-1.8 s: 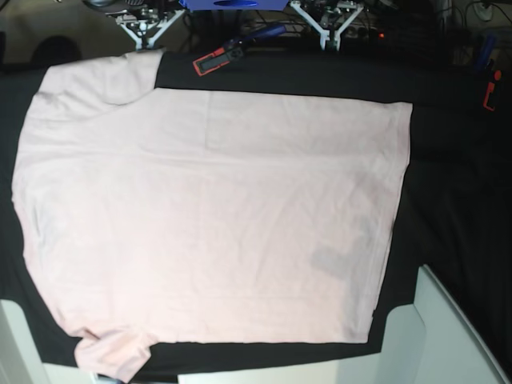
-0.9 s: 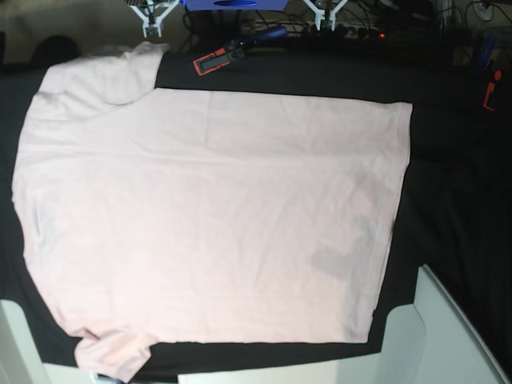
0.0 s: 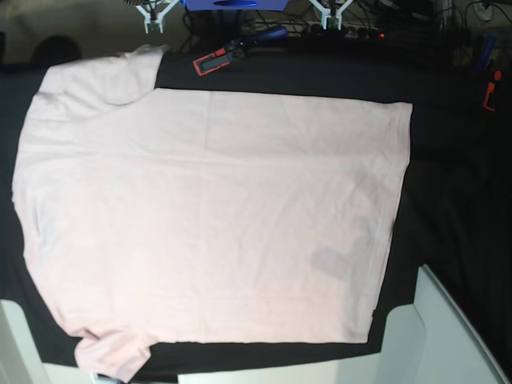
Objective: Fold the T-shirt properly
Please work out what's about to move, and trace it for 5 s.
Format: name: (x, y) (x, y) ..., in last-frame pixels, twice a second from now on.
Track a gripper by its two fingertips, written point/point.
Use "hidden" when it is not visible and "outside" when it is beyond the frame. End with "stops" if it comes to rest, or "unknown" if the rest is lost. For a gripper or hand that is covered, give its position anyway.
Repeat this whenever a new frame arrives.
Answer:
robot's left gripper: outside (331, 1)/(330, 1) outside (368, 6)/(368, 6) (401, 46)/(401, 46) (423, 101)/(422, 101) (425, 126)/(425, 126) (426, 136)/(425, 136) (440, 131)/(421, 130) (440, 123)/(422, 122) (444, 119)/(425, 118)
robot's right gripper: outside outside outside outside outside (54, 55)/(53, 55) (68, 100)/(67, 100) (33, 112)/(33, 112) (78, 114)/(46, 113) (46, 98)/(22, 91) (50, 100)/(29, 91)

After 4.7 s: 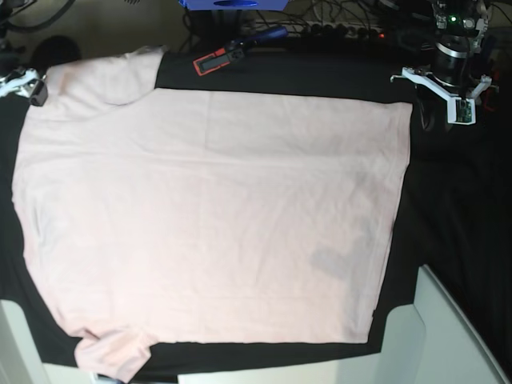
robot's left gripper: (440, 120)/(422, 118) (458, 120)/(440, 119) (456, 116)/(438, 115) (455, 113)/(437, 112) (448, 88)/(414, 96) (438, 95)/(405, 105) (404, 112)/(370, 119) (380, 114)/(371, 115) (394, 101)/(389, 102) (393, 108)/(392, 108) (395, 124)/(393, 124)
robot's right gripper: (42, 101)/(19, 93) (45, 104)/(25, 94) (47, 98)/(35, 91) (52, 102)/(52, 101) (52, 101)/(52, 101) (52, 101)/(52, 101) (52, 101)/(52, 101) (52, 101)/(52, 101) (52, 101)/(52, 101) (52, 97)/(51, 96) (31, 115)/(30, 115)

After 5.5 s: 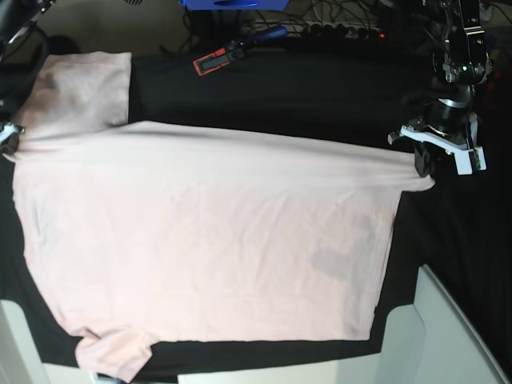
pale pink T-shirt: (196, 226) (194, 241) (193, 246) (191, 250) stops
robot's left gripper: (418, 164)/(416, 164) (414, 186)/(412, 187) (410, 198)/(409, 198) (380, 204)/(378, 204) (385, 208)/(384, 208) (393, 219)/(378, 223) (421, 167)/(405, 171) (428, 145)/(412, 147) stops
robot's right gripper: (14, 146)/(14, 146) (30, 179)/(30, 179) (46, 195)/(46, 195) (47, 205)/(47, 205) (52, 212)/(52, 212) (49, 222)/(32, 216) (33, 150)/(18, 144) (58, 141)/(42, 134) (53, 126)/(39, 117) (57, 123)/(43, 114) (67, 124)/(58, 120)

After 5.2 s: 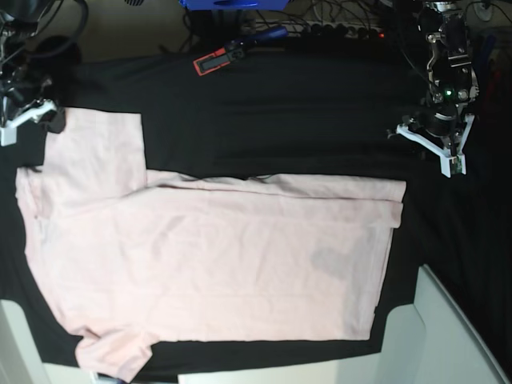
pale pink T-shirt: (190, 251) (192, 253) (196, 258) stops
robot's left gripper: (428, 146)/(412, 149) (427, 145)/(411, 147) (427, 137)/(411, 140) (426, 135)/(410, 137) (433, 122)/(417, 122) (423, 114)/(406, 113) (423, 115)/(406, 114) (427, 168)/(412, 175) (406, 172)/(392, 180) (423, 147)/(402, 157) (424, 140)/(403, 151)
robot's right gripper: (66, 120)/(65, 119) (85, 144)/(84, 144) (56, 213)/(55, 213) (73, 261)/(72, 261) (81, 282)/(80, 282) (79, 302)/(79, 302) (66, 309)/(48, 299) (85, 188)/(71, 190) (90, 156)/(77, 159) (55, 173)/(44, 160) (36, 177)/(29, 161)

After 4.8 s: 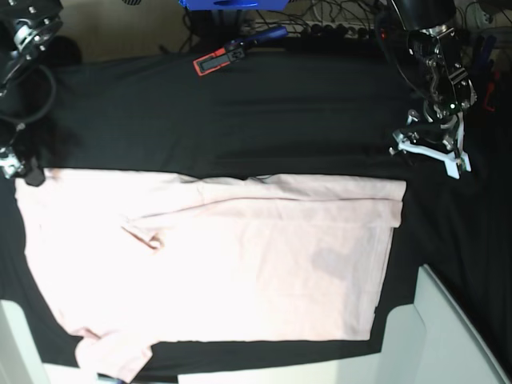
robot's left gripper: (423, 144)/(402, 155) (432, 144)/(410, 154) (437, 152)/(414, 162) (437, 152)/(414, 162) (437, 151)/(414, 162) (421, 155)/(399, 167) (405, 163)/(385, 176) (404, 177)/(383, 190) (394, 175)/(374, 189) (393, 177)/(373, 190) (381, 183)/(379, 185)
robot's right gripper: (41, 182)/(33, 167) (23, 180)/(19, 163) (38, 197)/(32, 180) (25, 180)/(22, 162) (39, 192)/(35, 174) (42, 185)/(41, 184) stops

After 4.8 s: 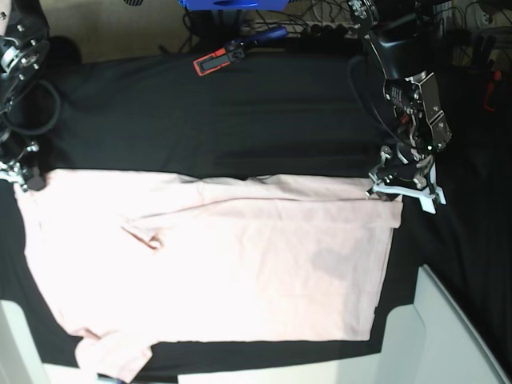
pale pink T-shirt: (198, 261) (201, 253) (200, 240) (198, 220) (199, 198) (202, 194) (204, 191) stops
robot's left gripper: (387, 181)/(374, 190) (382, 175)/(381, 176) (391, 153)/(390, 154) (396, 124)/(394, 125) (400, 106)/(398, 107) (410, 103)/(409, 103) (408, 98)/(407, 98) (452, 113)/(430, 123) (406, 100)/(383, 111) (407, 101)/(386, 113) (405, 113)/(385, 126)
robot's right gripper: (42, 188)/(42, 187) (41, 185)/(41, 184) (37, 155)/(37, 155) (31, 120)/(31, 119) (26, 105)/(26, 104) (29, 102)/(28, 101) (29, 104)/(27, 100) (10, 112)/(5, 98) (4, 129)/outside stops

